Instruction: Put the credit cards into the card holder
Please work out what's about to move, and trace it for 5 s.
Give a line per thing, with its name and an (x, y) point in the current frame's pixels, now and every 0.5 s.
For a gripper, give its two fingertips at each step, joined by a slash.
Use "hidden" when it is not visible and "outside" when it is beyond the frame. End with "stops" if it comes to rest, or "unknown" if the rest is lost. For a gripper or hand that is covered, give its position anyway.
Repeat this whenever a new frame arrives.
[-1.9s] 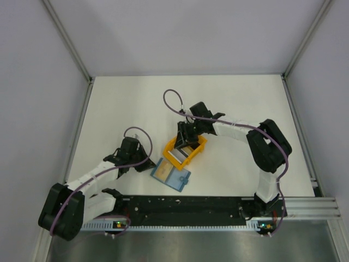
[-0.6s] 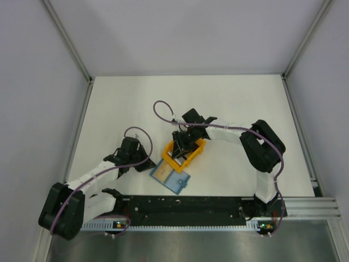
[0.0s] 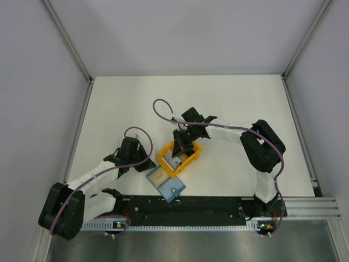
yellow plastic bin: (179, 157) (177, 151) (186, 147) (196, 142) (203, 139) stops
blue card holder: (166, 183) (166, 183) (166, 183) (167, 183) (167, 183) (168, 184) (173, 187) (174, 186) (173, 175) (173, 170) (176, 172)
silver credit card: (172, 159) (184, 144) (192, 141) (200, 138) (206, 135) (204, 133) (203, 131) (201, 134) (196, 141) (190, 150) (189, 151)
robot's left gripper: (155, 165)/(155, 165) (155, 165)/(155, 165) (155, 165)/(156, 165) (157, 166)/(163, 163) (157, 169)/(164, 166) (157, 170)/(163, 168) (161, 172)/(163, 172) (164, 172)/(164, 172) (163, 162)/(163, 162) (165, 153)/(165, 153) (166, 160)/(166, 160)
robot's right gripper: (172, 157)/(172, 157) (185, 142)/(185, 142) (205, 137)/(205, 137) (211, 131)/(211, 131) (207, 132)/(207, 132) (205, 133)/(205, 133) (204, 129)/(204, 129) (203, 132)/(203, 132) (196, 140)/(196, 140) (188, 149)/(188, 149) (188, 148)/(188, 148)

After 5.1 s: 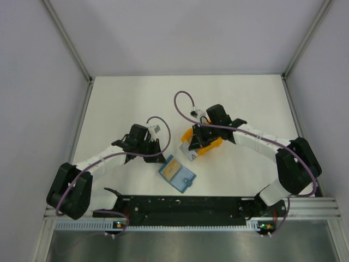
blue card holder: (177, 174) (174, 171) (170, 169) stops
silver credit card: (189, 151) (186, 155) (181, 152) (177, 146) (178, 139) (183, 137) (180, 142) (179, 141) (175, 150) (170, 159) (166, 166)
robot's left gripper: (166, 162)/(166, 162) (159, 162)/(159, 162) (146, 163)/(151, 160) (163, 152)/(168, 150) (170, 148)/(172, 147) (169, 147)/(171, 146) (174, 142)/(175, 142) (175, 141)/(175, 141) (175, 144)/(175, 144) (168, 156)/(168, 156) (163, 165)/(163, 165)
robot's right gripper: (189, 149)/(189, 149) (188, 153)/(188, 153) (182, 152)/(182, 152) (179, 144)/(179, 144) (178, 138)/(178, 138) (186, 135)/(186, 135) (182, 139)/(182, 139) (181, 139)/(181, 139) (181, 141)/(184, 142) (185, 154)/(189, 155) (179, 168)/(181, 168)

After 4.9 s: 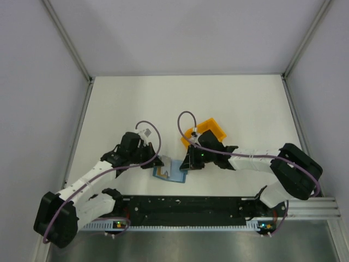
silver credit card: (166, 166) (166, 167) (166, 168) (166, 169) (167, 169) (168, 169) (169, 171) (172, 172) (173, 173) (173, 173) (175, 174)
robot's left gripper: (163, 164)/(163, 164) (163, 165)/(163, 165) (164, 166)/(164, 166) (163, 167)/(163, 167) (163, 166)/(163, 166) (163, 168)/(163, 168) (166, 169)/(166, 169) (170, 170)/(170, 170) (168, 170)/(170, 169) (165, 171)/(168, 170) (170, 172)/(173, 171)
robot's right gripper: (180, 168)/(181, 168) (179, 167)/(180, 167) (181, 169)/(182, 169) (180, 168)/(181, 168) (179, 168)/(180, 168) (178, 168)/(179, 168) (178, 168)/(179, 168) (178, 167)/(180, 167) (186, 168)/(191, 169) (182, 171)/(187, 171) (179, 170)/(184, 170)

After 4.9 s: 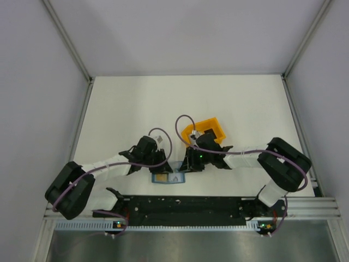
blue card holder: (168, 172) (169, 172) (169, 171) (169, 171) (170, 171) (173, 171) (175, 171) (176, 171) (179, 170) (182, 170) (183, 170)
silver credit card: (175, 174) (177, 173) (176, 172) (176, 172) (177, 172) (180, 172) (182, 171) (183, 171) (185, 171) stops
robot's left gripper: (170, 172)/(173, 171) (172, 172)/(175, 171) (170, 167)/(173, 166) (168, 168)/(172, 167) (171, 170)/(175, 169) (172, 169)/(176, 168) (164, 160)/(170, 158) (154, 168)/(160, 166) (163, 171)/(164, 170) (170, 168)/(172, 167) (173, 167)/(174, 167)
robot's right gripper: (180, 170)/(184, 170) (180, 169)/(184, 170) (181, 167)/(186, 168) (180, 168)/(186, 169) (180, 168)/(185, 169) (181, 166)/(187, 166) (184, 159)/(190, 159) (181, 167)/(184, 166) (179, 166)/(181, 166) stops

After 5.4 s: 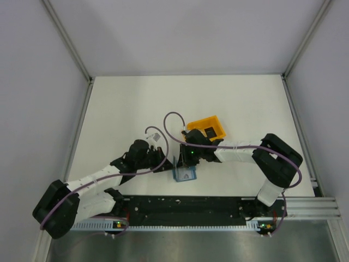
silver credit card: (185, 171) (186, 171) (188, 172) (189, 172) (191, 173) (195, 173) stops
robot's right gripper: (177, 166)/(180, 166) (179, 164)/(182, 164) (178, 162)/(184, 162) (180, 166)/(185, 165) (179, 166)/(185, 165) (180, 162)/(187, 162) (180, 166)/(187, 166) (178, 165)/(184, 165) stops

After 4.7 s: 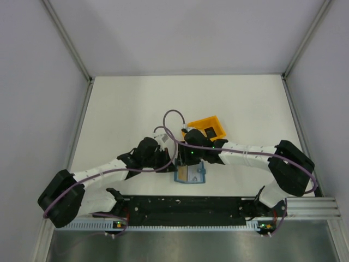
yellow plastic bin: (203, 132) (203, 132) (203, 132) (203, 132) (203, 133) (203, 133) (203, 134) (202, 134) (200, 135) (197, 137) (196, 137)
blue card holder: (190, 171) (189, 171) (188, 171) (187, 171) (185, 169) (184, 167) stops
robot's left gripper: (177, 170)/(177, 170) (177, 169)/(177, 169) (175, 170)/(175, 170) (172, 170)/(172, 170) (169, 169)/(169, 169) (169, 166)/(169, 166) stops
robot's right gripper: (176, 164)/(183, 163) (181, 163)/(186, 162) (183, 162)/(188, 160) (191, 164)/(196, 162) (198, 148)/(205, 147) (198, 129)/(204, 128) (197, 131)/(205, 131) (197, 135)/(202, 134) (193, 136)/(196, 135) (189, 136)/(190, 136) (186, 137)/(188, 137)

